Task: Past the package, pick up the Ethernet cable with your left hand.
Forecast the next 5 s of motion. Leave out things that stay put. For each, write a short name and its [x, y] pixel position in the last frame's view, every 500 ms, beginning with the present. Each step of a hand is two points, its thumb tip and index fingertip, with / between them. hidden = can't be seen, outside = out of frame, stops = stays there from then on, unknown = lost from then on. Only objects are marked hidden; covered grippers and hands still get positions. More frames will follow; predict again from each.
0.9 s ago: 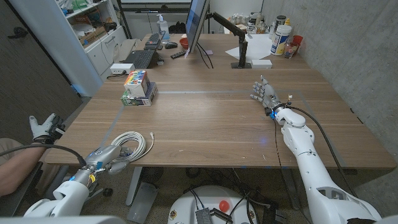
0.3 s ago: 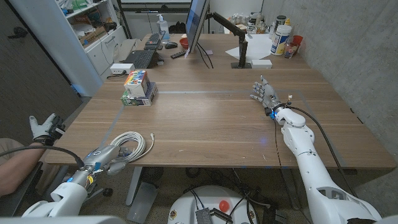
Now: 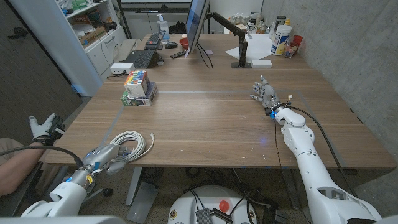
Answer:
coiled white Ethernet cable: [129, 146] [128, 144] [128, 141] [129, 138] [130, 133] [130, 131] [130, 127] [131, 124] [131, 122] [130, 119] [130, 117]
left robot hand: [126, 162]/[128, 153] [126, 161]/[127, 152] [126, 157]/[128, 149] [126, 154]/[129, 146] [128, 150]/[131, 141] [128, 147]/[130, 138] [129, 144]/[131, 135] [130, 141]/[132, 132] [130, 139]/[131, 130] [129, 137]/[131, 128] [130, 135]/[132, 126]

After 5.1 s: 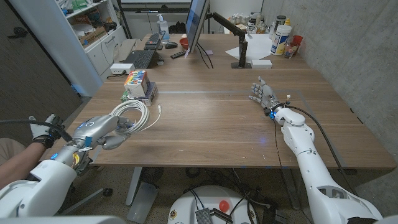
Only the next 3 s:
coiled white Ethernet cable: [131, 117] [131, 114] [129, 112] [126, 109] [124, 107] [122, 106] [121, 105]
left robot hand: [130, 134]/[132, 125] [130, 133]/[132, 123] [128, 130]/[129, 121] [126, 128]/[127, 118] [124, 126]/[125, 116] stops

